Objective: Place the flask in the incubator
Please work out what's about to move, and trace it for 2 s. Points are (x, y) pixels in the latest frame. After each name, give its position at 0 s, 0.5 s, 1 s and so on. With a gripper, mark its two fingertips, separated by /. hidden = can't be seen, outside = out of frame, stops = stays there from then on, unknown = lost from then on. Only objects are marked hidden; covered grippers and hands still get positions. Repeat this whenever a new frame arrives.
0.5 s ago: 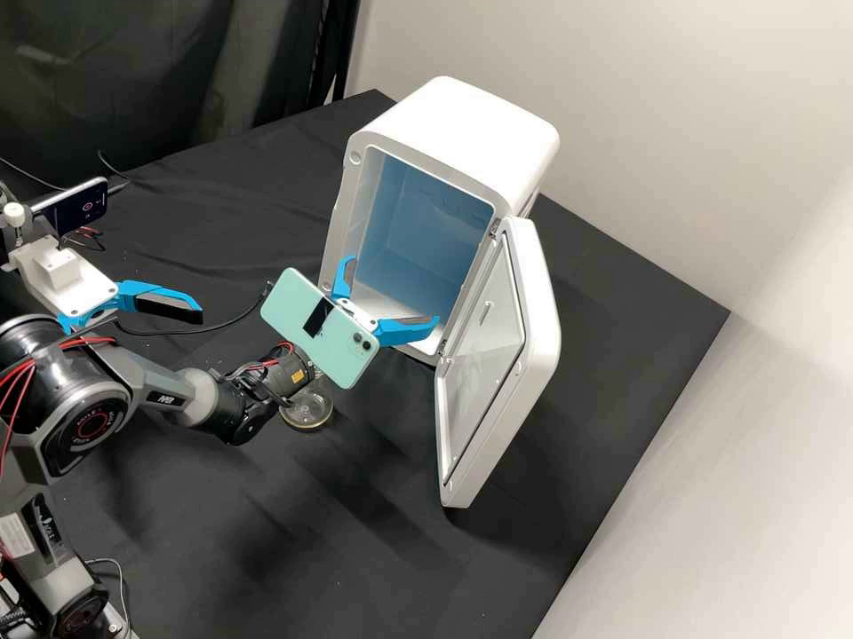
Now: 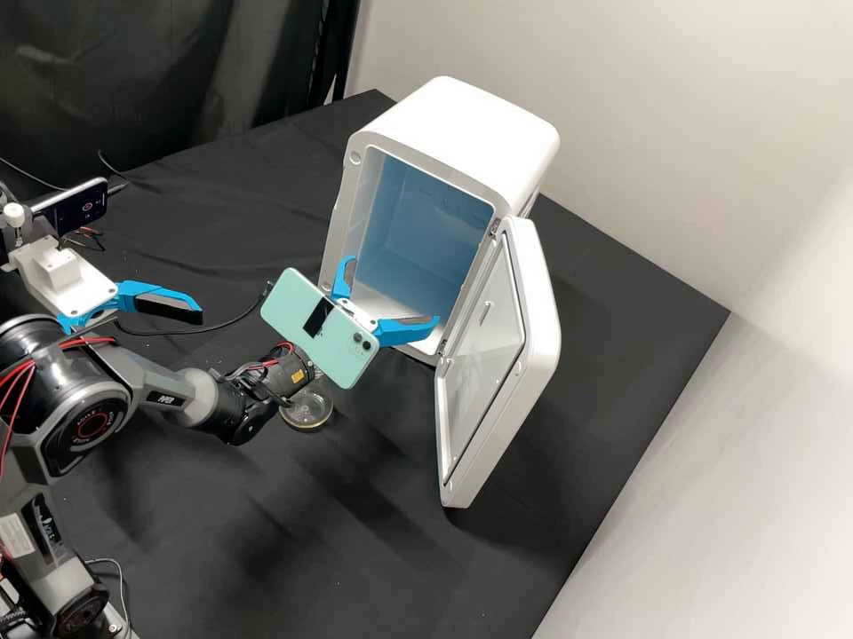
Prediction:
left gripper: (201, 319)/(125, 371) (192, 345)/(117, 394) (212, 337)/(141, 385) (226, 314)/(159, 360) (241, 291)/(177, 334)

